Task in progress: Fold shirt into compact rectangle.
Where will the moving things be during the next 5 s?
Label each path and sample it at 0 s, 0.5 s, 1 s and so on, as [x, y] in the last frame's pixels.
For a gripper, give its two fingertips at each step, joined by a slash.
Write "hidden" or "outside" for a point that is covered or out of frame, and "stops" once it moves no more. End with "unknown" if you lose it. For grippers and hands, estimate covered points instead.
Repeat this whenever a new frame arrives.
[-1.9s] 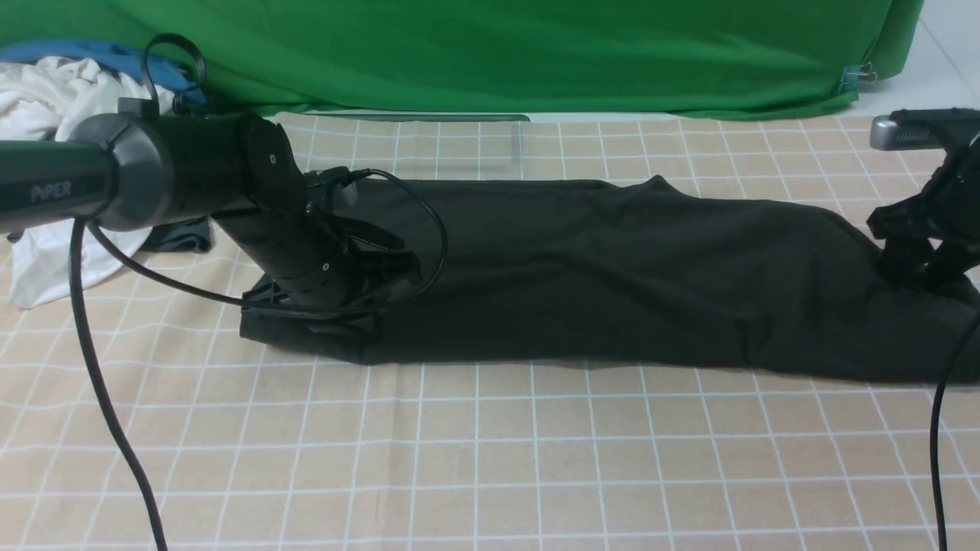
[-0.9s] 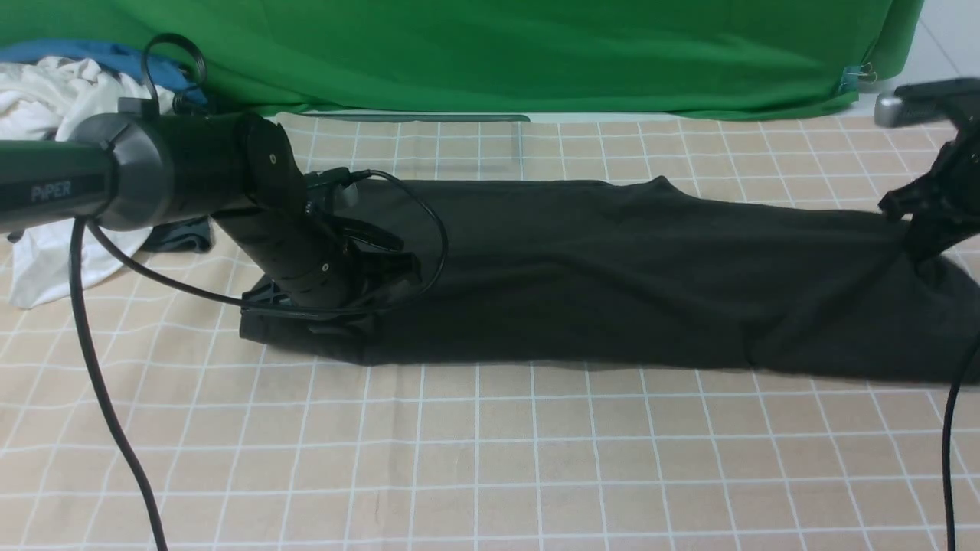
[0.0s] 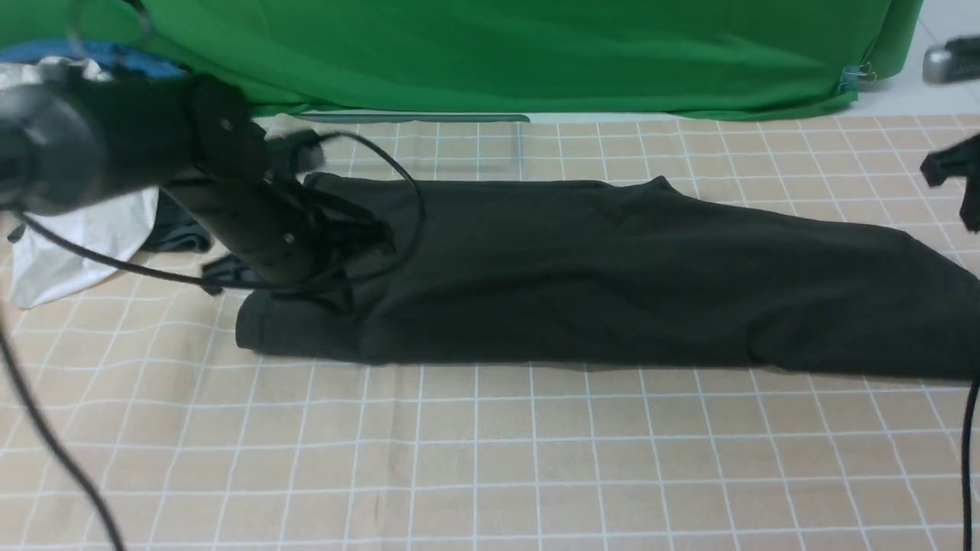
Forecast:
dark grey shirt: [609, 279] [609, 279] [609, 279] [591, 292] [571, 305] [557, 311] [563, 329] [565, 351] stops
robot's left gripper: [344, 306]/[346, 305] [217, 319]/[230, 313] [226, 350]/[287, 322] [252, 349]/[260, 346] [179, 346]/[187, 344] [188, 344]/[196, 341] [187, 363]/[196, 360] [143, 358]/[184, 348] [326, 325]/[328, 325] [311, 368]/[313, 368] [320, 353]/[322, 353]
robot's right gripper: [970, 220]/outside [946, 240]/[951, 240] [931, 271]/[936, 270] [951, 273]/[956, 273] outside [912, 353]/[961, 362] outside outside [772, 292]/[776, 291] [800, 315]/[805, 315] [876, 308]/[882, 307]

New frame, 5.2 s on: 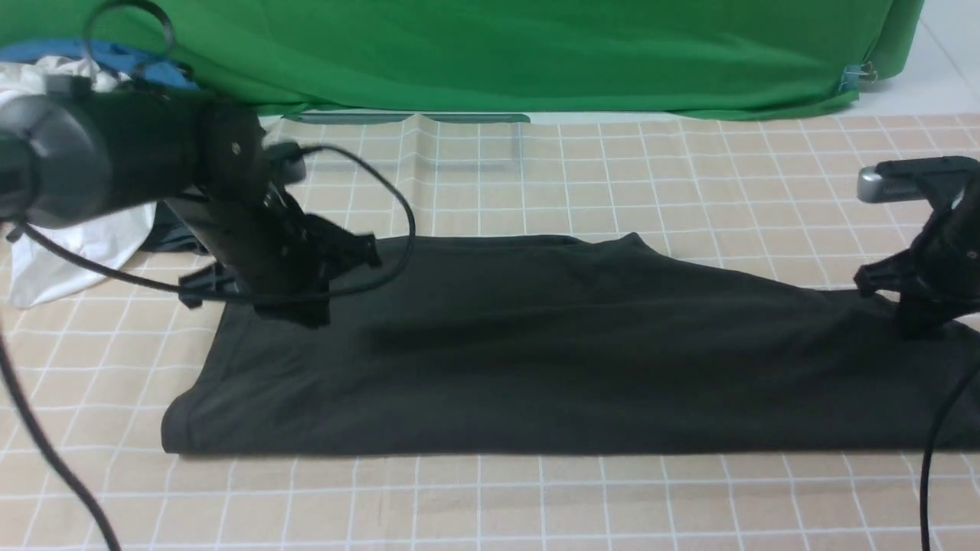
dark grey shirt: [563, 352] [563, 352] [563, 352] [621, 351] [620, 341] [543, 333] [501, 337] [493, 344] [488, 349] [485, 353] [481, 358]
robot's left gripper: [319, 315]/[321, 315] [246, 203]/[248, 203] [225, 301]/[226, 300] [226, 301]/[228, 300] [229, 289]/[230, 289] [256, 283]/[258, 282] [257, 286]/[259, 285] [258, 286]/[260, 285] [258, 287]/[260, 286] [269, 297]/[271, 296] [253, 316]/[255, 316]
robot's right gripper: [905, 329]/[913, 329] [976, 352]/outside [940, 382]/outside outside outside [590, 147]/[601, 146] [385, 211]/[396, 211] [341, 240]/[379, 247] [440, 259]/[446, 257] [442, 393]/[446, 392] [476, 256]/[480, 254]

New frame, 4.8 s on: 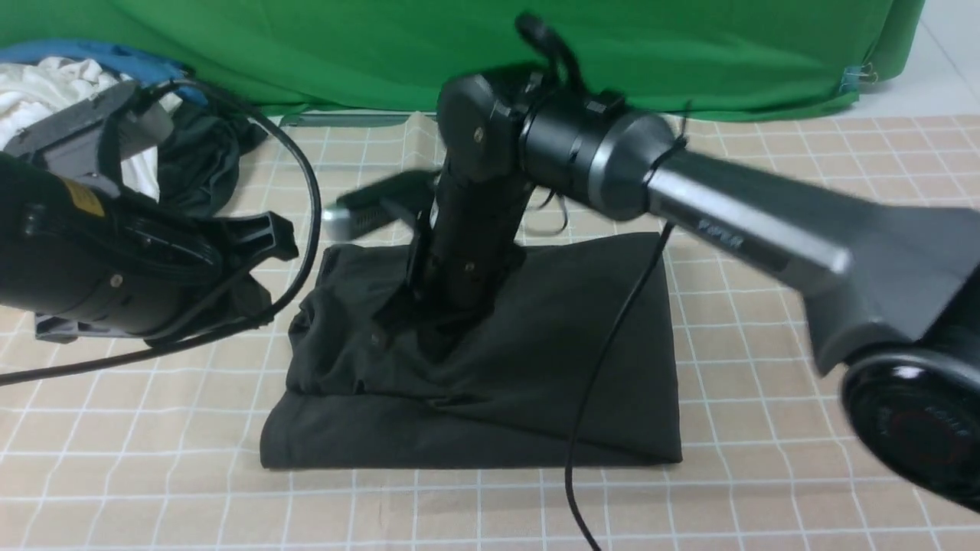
robot's left gripper: [257, 308]/[258, 307] [330, 316]/[332, 315] [426, 376]/[428, 375] [348, 393]/[349, 393] [297, 372]/[299, 372] [244, 246]/[246, 246] [74, 293]/[76, 292] [45, 418]/[47, 418] [34, 401]/[36, 401] [33, 401]/[34, 400] [7, 416]/[9, 416]
robot's right gripper: [423, 356]/[426, 354] [618, 267]/[622, 265] [625, 394]/[629, 393] [624, 411]/[627, 410] [627, 414]/[631, 413] [708, 181]/[713, 179] outside outside outside outside outside

